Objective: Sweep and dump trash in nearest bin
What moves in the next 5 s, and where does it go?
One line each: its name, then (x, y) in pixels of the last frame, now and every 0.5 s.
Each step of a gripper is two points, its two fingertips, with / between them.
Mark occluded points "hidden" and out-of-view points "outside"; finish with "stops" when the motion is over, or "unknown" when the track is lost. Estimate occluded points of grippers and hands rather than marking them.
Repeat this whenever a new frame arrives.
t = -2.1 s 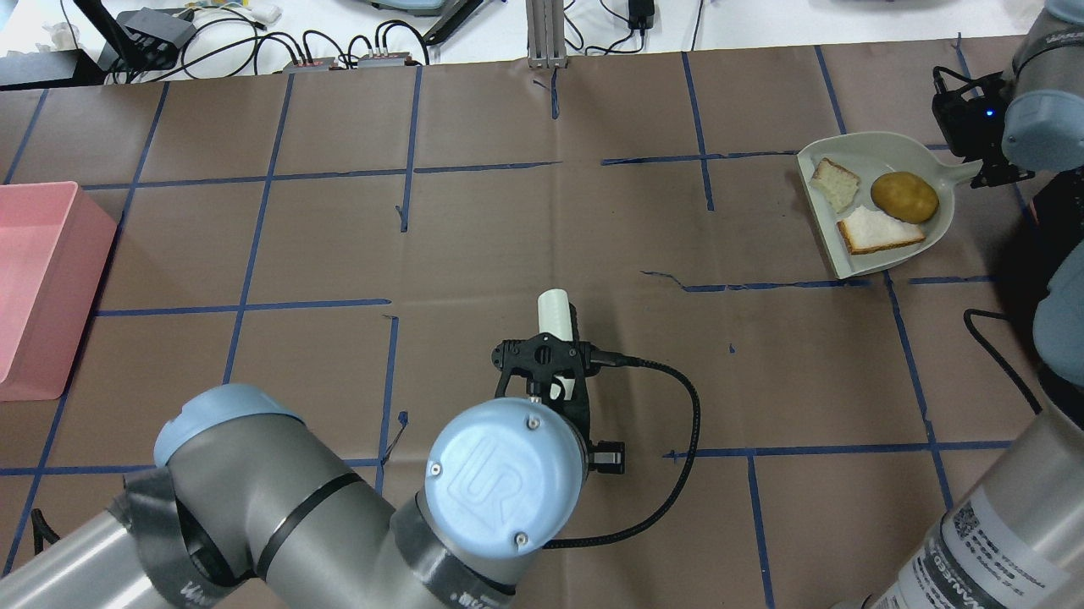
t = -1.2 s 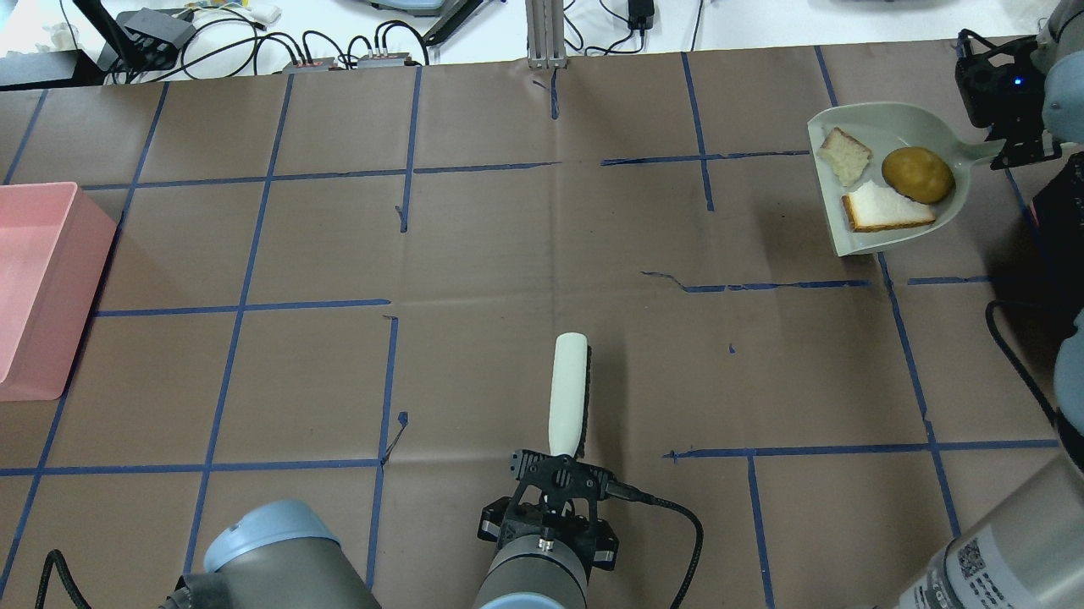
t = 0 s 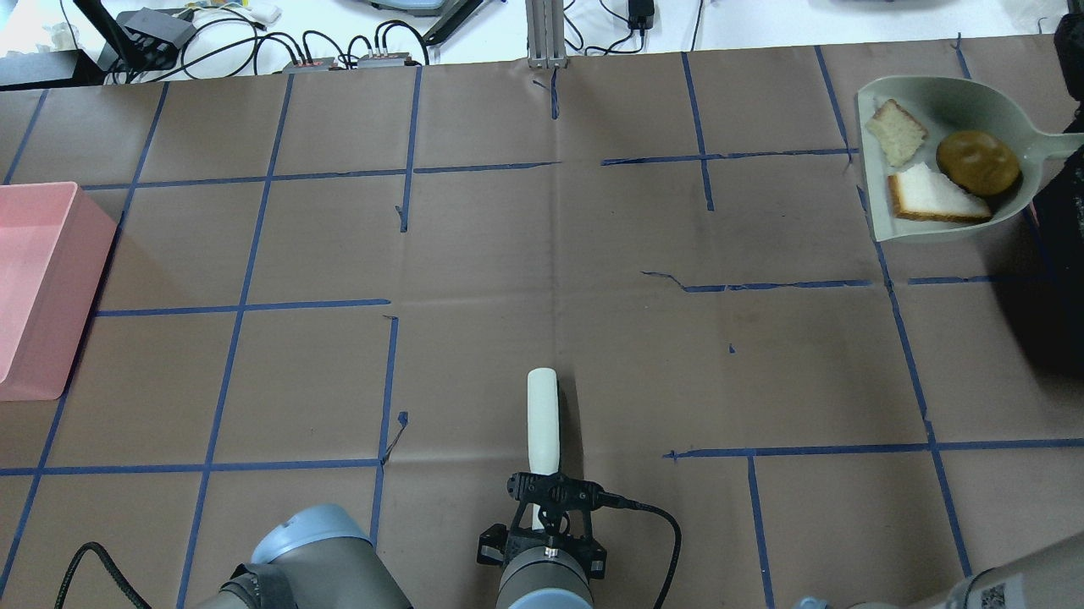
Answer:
pale green dustpan: (955, 157) (1017, 181) (1065, 189) (1081, 191) hidden hidden hidden hidden hidden hidden hidden
brown potato: (977, 162) (1044, 180) (1079, 184) hidden hidden hidden hidden hidden hidden hidden hidden
large white bread piece: (933, 196) (1005, 218) (1047, 223) hidden hidden hidden hidden hidden hidden hidden hidden
small bread piece: (896, 132) (958, 156) (1023, 168) (1077, 178) hidden hidden hidden hidden hidden hidden hidden
robot's left gripper: (536, 530)/(544, 531) (550, 536)/(558, 537) (546, 532)/(553, 534) (549, 543)/(556, 544) (548, 545)/(557, 546) (544, 546)/(563, 548) (534, 544)/(571, 549) (530, 543)/(575, 549) (528, 542)/(601, 552) (560, 529)/(637, 542) (538, 477)/(613, 496)
robot's right gripper: (1076, 164)/(1071, 143) outside outside outside outside outside outside outside outside outside outside

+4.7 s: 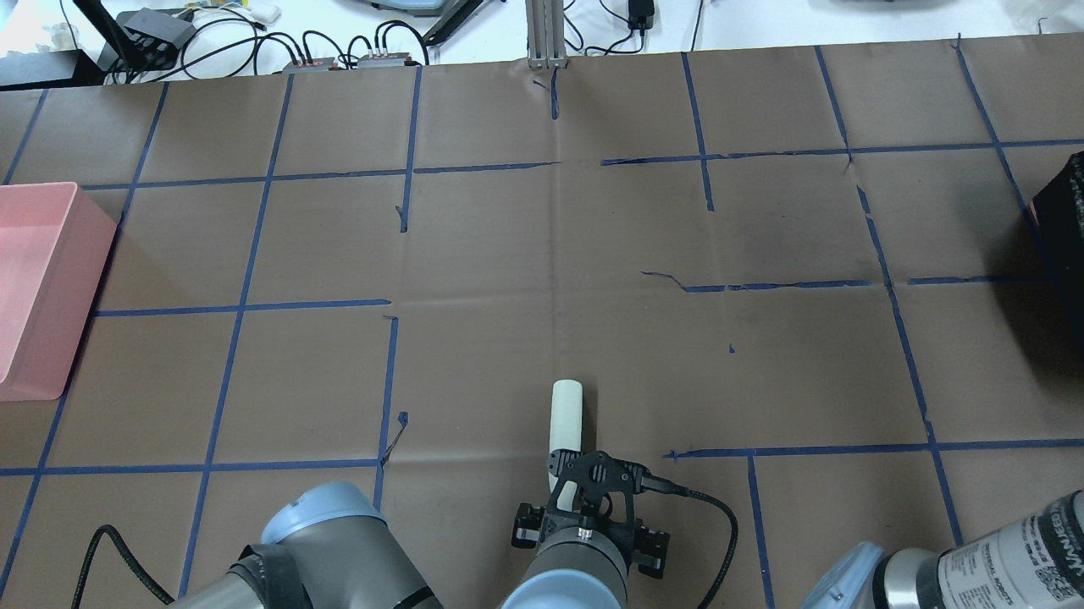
robot's left gripper: (557, 512)/(634, 528) (518, 458)/(593, 478) (425, 423)/(502, 437) (313, 382)/(397, 388) (213, 357)/(304, 356) (217, 352)/(308, 348) (227, 350)/(317, 349) (220, 351)/(312, 352) stops

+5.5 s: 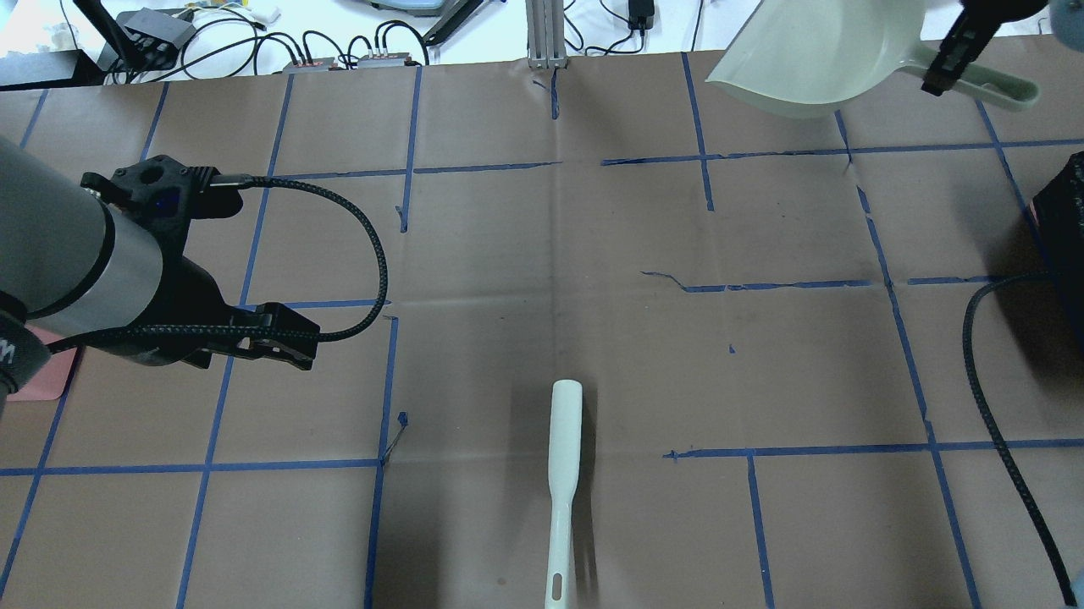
pale green dustpan: (842, 44) (725, 69) (625, 126) (569, 172) (547, 201) stops
robot's left gripper: (214, 358)/(307, 359) (213, 368)/(307, 369) (212, 376)/(305, 377) (212, 382)/(305, 383) (215, 394)/(307, 396) (209, 392)/(303, 393) (208, 395)/(302, 395) (213, 400)/(306, 400) (215, 401)/(308, 401) stops
robot's right gripper: (934, 89)/(948, 67) (787, 129)/(808, 115) (667, 186)/(690, 178) (594, 228)/(616, 223) (561, 254)/(583, 250) (555, 259)/(576, 256) (546, 262)/(568, 260) (543, 264)/(564, 263) (541, 259)/(562, 258) (531, 252)/(575, 250) (527, 239)/(588, 237)

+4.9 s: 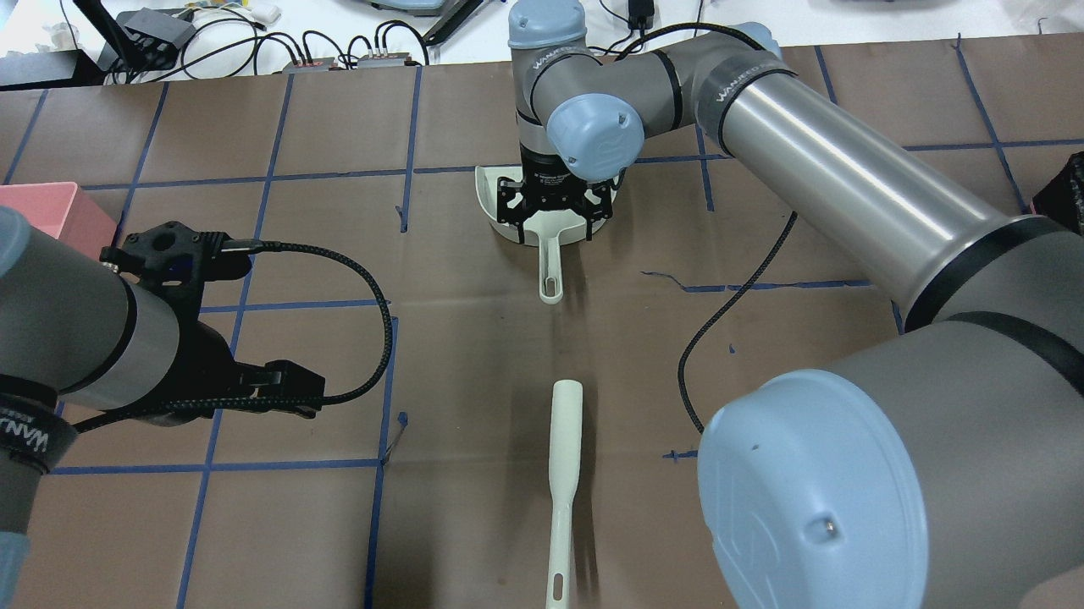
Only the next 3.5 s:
robot's left gripper: (218, 407)/(311, 407) (218, 408)/(311, 407) (219, 408)/(312, 408) (220, 410)/(312, 407) (222, 412)/(314, 409) (228, 426)/(319, 420) (240, 449)/(331, 442) (240, 439)/(330, 434)
robot's right gripper: (526, 241)/(587, 239) (539, 223)/(604, 221) (611, 204)/(681, 197) (707, 213)/(783, 204) (757, 238)/(842, 228) (768, 253)/(856, 243) stops

